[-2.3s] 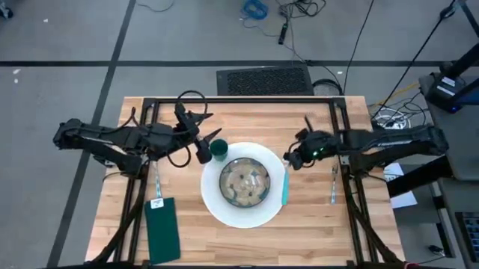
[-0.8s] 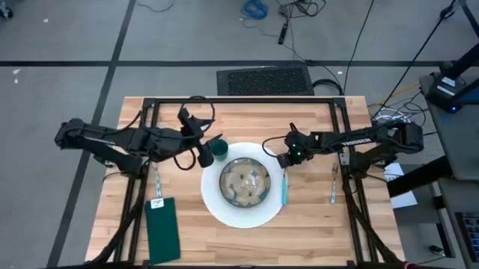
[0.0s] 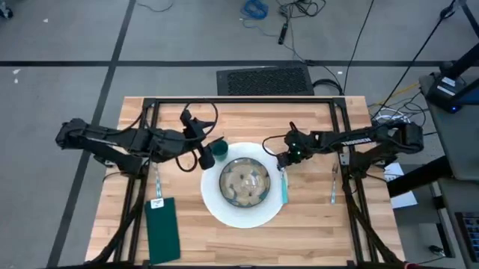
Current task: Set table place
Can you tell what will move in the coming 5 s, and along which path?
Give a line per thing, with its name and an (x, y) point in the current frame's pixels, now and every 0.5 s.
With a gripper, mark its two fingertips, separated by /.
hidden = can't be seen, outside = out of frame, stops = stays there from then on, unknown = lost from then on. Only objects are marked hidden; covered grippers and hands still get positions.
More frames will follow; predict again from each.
left gripper: (216, 123)/(224, 137) (216, 123)/(224, 137) (205, 134)/(208, 148) (192, 149)/(188, 162) (183, 168)/(168, 176) (169, 180)/(154, 181) (166, 184)/(153, 184) (168, 181)/(165, 181) (179, 172)/(173, 174) (181, 161)/(169, 166) (176, 164)/(162, 170)
right gripper: (279, 167)/(285, 168) (282, 157)/(289, 161) (279, 154)/(286, 160) (274, 154)/(281, 161) (270, 157)/(277, 164) stops

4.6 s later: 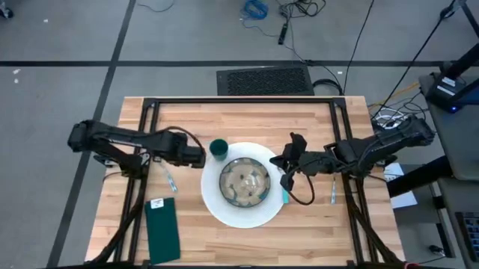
knife with light blue handle: (165, 171) (165, 171) (165, 171) (165, 171) (170, 166) (184, 157) (204, 158) (228, 166) (243, 162) (249, 149) (249, 147)
left gripper: (182, 158)/(168, 164) (175, 165)/(160, 172) (173, 169)/(159, 176) (170, 169)/(162, 173) (172, 167)/(169, 169) (186, 159)/(183, 161) (206, 164)/(203, 165) (229, 173)/(226, 173) (243, 170)/(241, 171) (247, 159)/(246, 162) (246, 158)/(246, 160)
right gripper: (269, 159)/(275, 165) (270, 160)/(276, 166) (271, 163)/(277, 168) (271, 164)/(277, 169) (270, 163)/(276, 168) (268, 160)/(274, 165) (267, 156)/(273, 162) (267, 161)/(272, 166) (264, 166)/(266, 172) (260, 147)/(260, 152) (257, 125)/(254, 131)

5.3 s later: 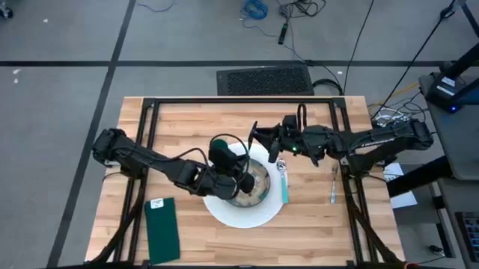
knife with light blue handle: (249, 149) (251, 154) (253, 158) (263, 163) (277, 172) (277, 178) (276, 183) (269, 184) stops
left gripper: (247, 159)/(246, 161) (249, 162)/(248, 165) (249, 163)/(252, 167) (246, 159)/(256, 171) (243, 163)/(252, 176) (243, 163)/(253, 175) (243, 162)/(253, 175) (243, 162)/(253, 175) (235, 163)/(243, 176) (214, 159)/(221, 172) (195, 160)/(200, 173)
right gripper: (254, 129)/(251, 134) (254, 130)/(252, 133) (255, 132)/(254, 134) (266, 135)/(265, 138) (277, 148)/(277, 151) (275, 154)/(277, 156) (274, 159)/(276, 161) (273, 157)/(279, 165) (276, 172)/(282, 179) (275, 187)/(282, 192) (265, 196)/(275, 200)

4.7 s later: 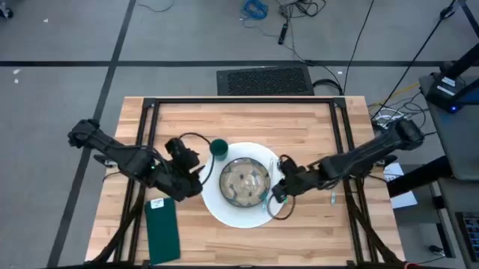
knife with light blue handle: (268, 184) (268, 184) (268, 184) (268, 184) (268, 184) (269, 180) (275, 170) (278, 162) (276, 180) (269, 195) (261, 197)
left gripper: (199, 155)/(205, 167) (192, 164)/(196, 177) (195, 164)/(199, 178) (195, 164)/(199, 178) (195, 165)/(200, 178) (195, 165)/(200, 179) (205, 162)/(209, 174) (230, 152)/(231, 158) (239, 149)/(237, 155) (247, 158)/(236, 171) (249, 160)/(231, 180)
right gripper: (270, 192)/(280, 197) (261, 199)/(272, 202) (260, 201)/(270, 203) (261, 201)/(268, 202) (264, 201)/(267, 201) (269, 200)/(273, 200) (278, 195)/(281, 196) (285, 197)/(286, 200) (290, 210)/(291, 213) (288, 219)/(291, 223) (284, 222)/(287, 225)

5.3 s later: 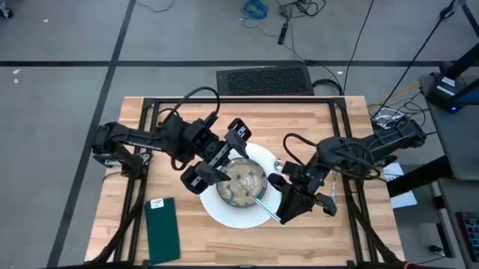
knife with light blue handle: (256, 198) (255, 196) (254, 193) (256, 187) (254, 178) (253, 189) (250, 194) stops
left gripper: (249, 158)/(231, 179) (243, 170)/(234, 179) (240, 175)/(237, 178) (243, 172)/(240, 175) (262, 152)/(261, 155) (271, 156)/(271, 159) (249, 171)/(248, 182) (221, 187)/(222, 202) (209, 202)/(212, 217) (210, 212)/(216, 229) (210, 213)/(215, 231)
right gripper: (280, 221)/(283, 225) (280, 221)/(283, 225) (277, 219)/(283, 224) (271, 213)/(282, 223) (284, 185)/(287, 195) (291, 175)/(291, 187) (286, 174)/(288, 189) (269, 160)/(275, 177) (249, 162)/(260, 173) (241, 176)/(254, 180) (243, 180)/(253, 182)

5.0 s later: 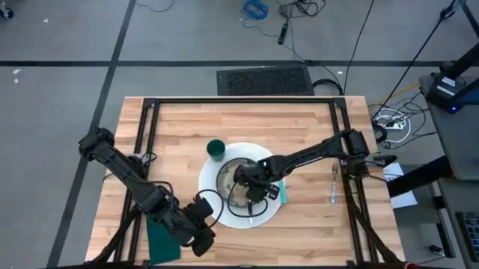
knife with light blue handle: (249, 195) (245, 190) (248, 193) (266, 188) (280, 186) (297, 170) (296, 173) (288, 172) (280, 167) (278, 160) (277, 156)
left gripper: (210, 213)/(215, 231) (208, 211)/(213, 229) (211, 207)/(216, 225) (219, 204)/(226, 223) (233, 188)/(236, 193) (263, 155)/(263, 158) (273, 161)/(268, 171) (278, 168)/(270, 182) (278, 173)/(270, 189) (278, 178)/(271, 192) (276, 182)/(273, 188)
right gripper: (243, 180)/(253, 182) (245, 180)/(249, 182) (254, 185)/(257, 188) (273, 186)/(276, 188) (279, 186)/(282, 189) (294, 175)/(297, 178) (293, 177)/(296, 180) (285, 176)/(288, 179) (276, 173)/(280, 177) (273, 171)/(277, 174) (272, 169)/(276, 173)

